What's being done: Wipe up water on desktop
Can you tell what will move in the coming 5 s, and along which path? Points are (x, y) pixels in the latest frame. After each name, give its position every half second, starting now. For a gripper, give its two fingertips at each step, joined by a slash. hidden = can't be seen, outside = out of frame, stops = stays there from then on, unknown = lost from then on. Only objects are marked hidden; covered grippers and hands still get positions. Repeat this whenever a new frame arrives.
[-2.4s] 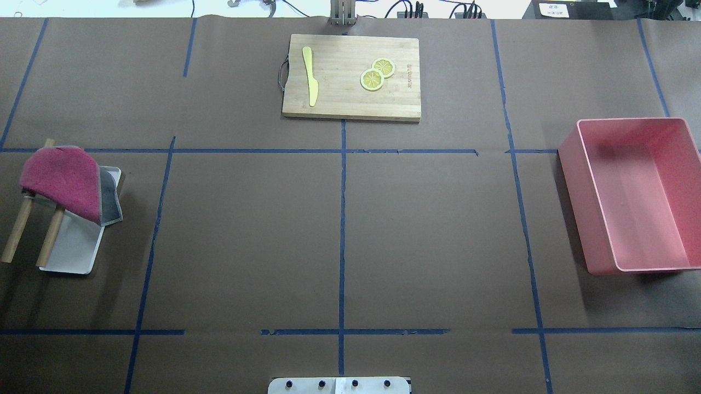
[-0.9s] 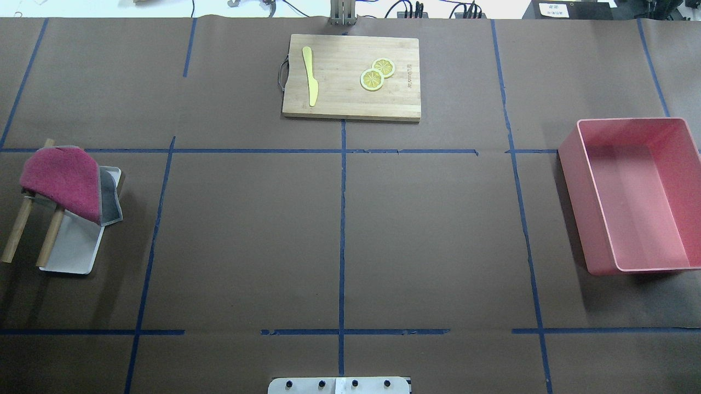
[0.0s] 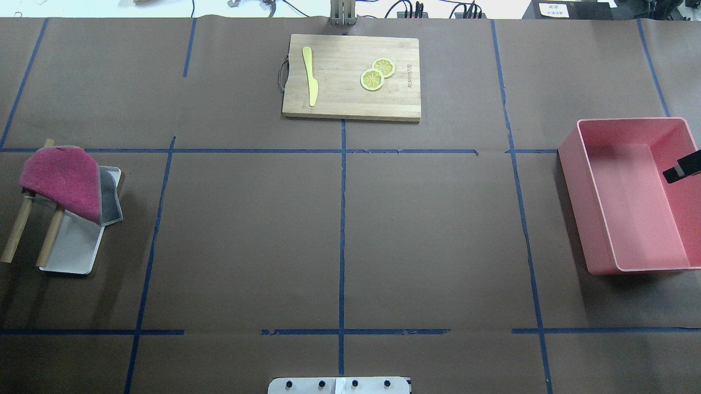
pink and grey cloth: (71, 184) (71, 184) (71, 184) (71, 184) (71, 184) (74, 183) (84, 172) (108, 143) (195, 152) (275, 164) (303, 173)
robot's left gripper: outside outside outside (3, 168)/(40, 169) (26, 166)/(53, 167) (38, 168)/(49, 168) (41, 165)/(43, 165) (81, 130)/(83, 129) (199, 128)/(201, 127) (273, 146)/(275, 144) (313, 156)/(315, 154)
robot's right gripper: (666, 179)/outside (665, 179)/outside (665, 180)/outside (664, 181)/(700, 173) (663, 181)/(700, 173) (663, 181)/(700, 173) (661, 181)/(698, 173) (606, 178)/(641, 169) (503, 174)/(540, 169) (403, 188)/(444, 177) (355, 189)/(398, 172)

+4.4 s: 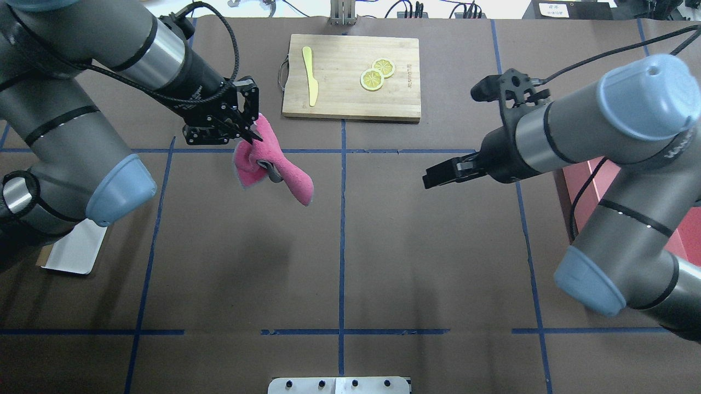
pink and grey cloth: (269, 162) (297, 171) (325, 180) (339, 186) (346, 191) (357, 198) (375, 209) (392, 219) (407, 228) (421, 235) (434, 242)
robot's left gripper: (260, 141)/(262, 140) (309, 155)/(311, 153) (324, 159)/(326, 157) (334, 161)/(336, 159) (340, 167)/(342, 165) (344, 168)/(347, 166) (341, 169)/(351, 160) (281, 133)/(319, 94) (200, 110)/(237, 70) (155, 111)/(192, 73) (133, 109)/(170, 73)
robot's right gripper: (420, 185)/(460, 176) (361, 189)/(404, 174) (341, 196)/(383, 174) (336, 204)/(375, 181) (340, 200)/(369, 182) (349, 194)/(365, 183) (360, 193)/(362, 192) (400, 218)/(402, 217) (412, 246)/(414, 245) (382, 241)/(384, 240) (444, 223)/(446, 222)

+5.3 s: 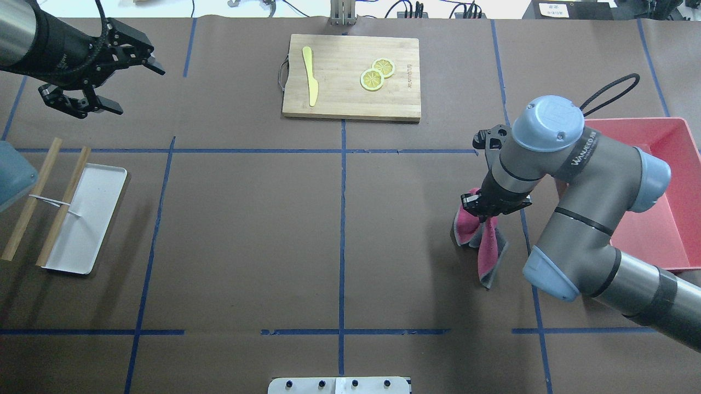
pink and grey cloth: (481, 234) (463, 240) (399, 257) (434, 245) (469, 234) (409, 254) (389, 254) (434, 233) (497, 206) (640, 182) (669, 189)
robot's left gripper: (122, 108)/(159, 72) (59, 109)/(101, 82) outside/(17, 99) outside outside outside outside stops
robot's right gripper: (479, 219)/(481, 219) (457, 227)/(459, 227) (375, 237)/(377, 237) (409, 219)/(411, 219) (474, 212)/(476, 212) (405, 236)/(407, 236) (365, 234)/(368, 234) (454, 216)/(456, 216) (528, 180)/(530, 180) (646, 161)/(649, 161) (669, 173)/(672, 172)

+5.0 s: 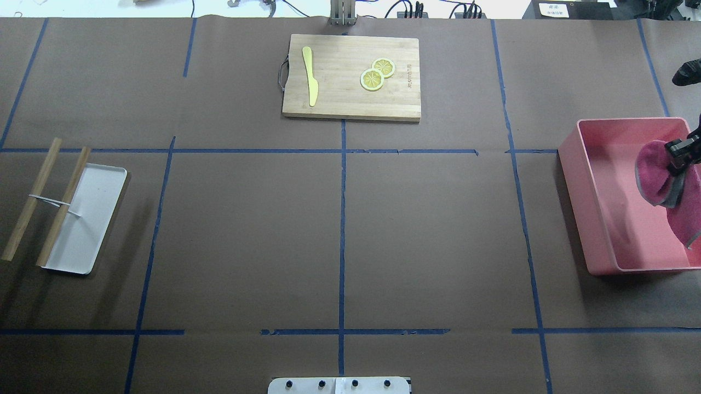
pink and grey cloth: (670, 188) (644, 194) (628, 198) stops
robot's right gripper: (671, 173)/(673, 172) (650, 180)/(654, 179) (654, 161)/(688, 153) outside outside outside outside outside stops

